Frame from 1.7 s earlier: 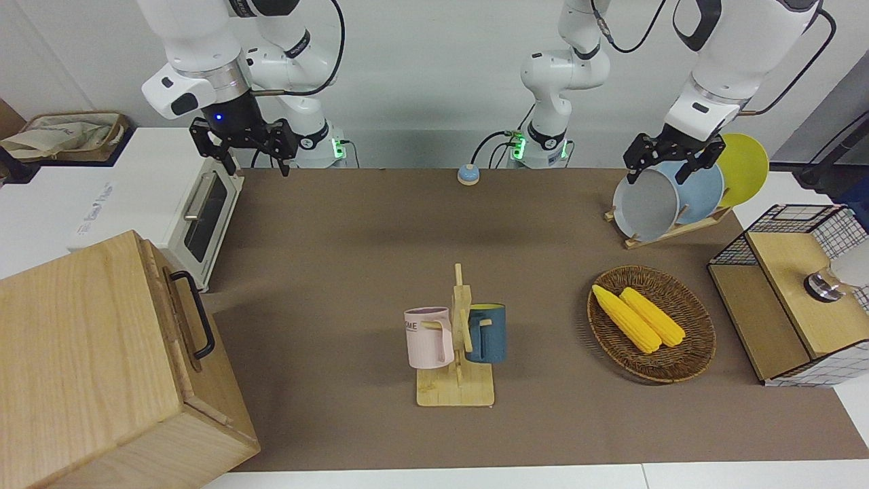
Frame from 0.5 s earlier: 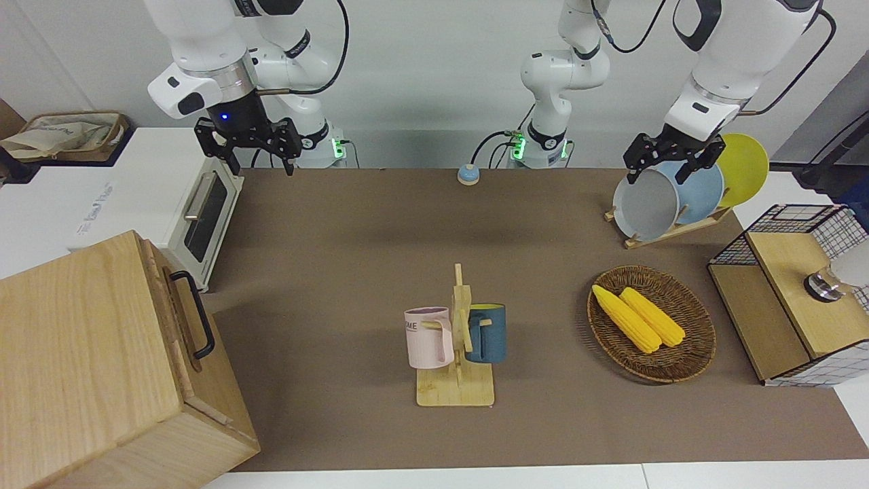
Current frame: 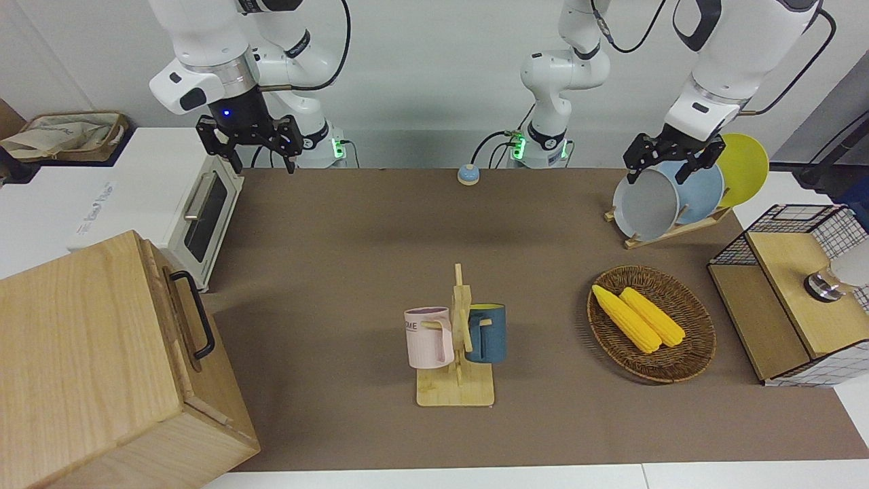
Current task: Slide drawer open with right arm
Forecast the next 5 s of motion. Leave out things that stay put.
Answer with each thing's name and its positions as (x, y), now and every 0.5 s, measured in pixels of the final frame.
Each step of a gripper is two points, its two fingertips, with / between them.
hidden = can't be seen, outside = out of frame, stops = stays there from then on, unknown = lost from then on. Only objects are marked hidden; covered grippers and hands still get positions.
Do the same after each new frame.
wooden drawer with black handle: (114, 368) (114, 368) (114, 368) (114, 368) (114, 368) (114, 368) (114, 368) (114, 368) (114, 368) (114, 368) (135, 358)
robot's right gripper: (242, 170)/(290, 170) (265, 174)/(276, 174) (271, 173)/(272, 173) (266, 175)/(273, 175) (245, 183)/(297, 190) (242, 221)/(285, 234) (223, 259)/(253, 273) (184, 275)/(212, 295) (187, 292)/(214, 314) (181, 304)/(201, 320) (191, 312)/(196, 316)

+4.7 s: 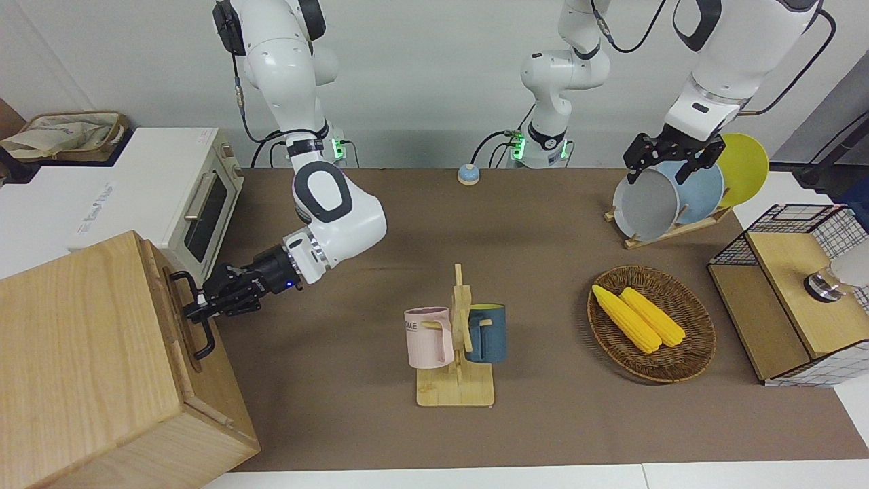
wooden drawer with black handle: (114, 368) (154, 350) (194, 331) (231, 314) (238, 310) (244, 307) stops
small green packet: hidden hidden hidden (273, 269) (280, 265) (286, 261) stops
robot's right gripper: (186, 313)/(193, 319) (211, 303)/(215, 307) (285, 271)/(288, 276) (314, 259)/(316, 264) (328, 251)/(330, 256) (333, 239)/(339, 257) (339, 230)/(352, 258) (373, 218)/(393, 243) (370, 196)/(403, 213) (329, 173)/(374, 184) (270, 170)/(321, 177)

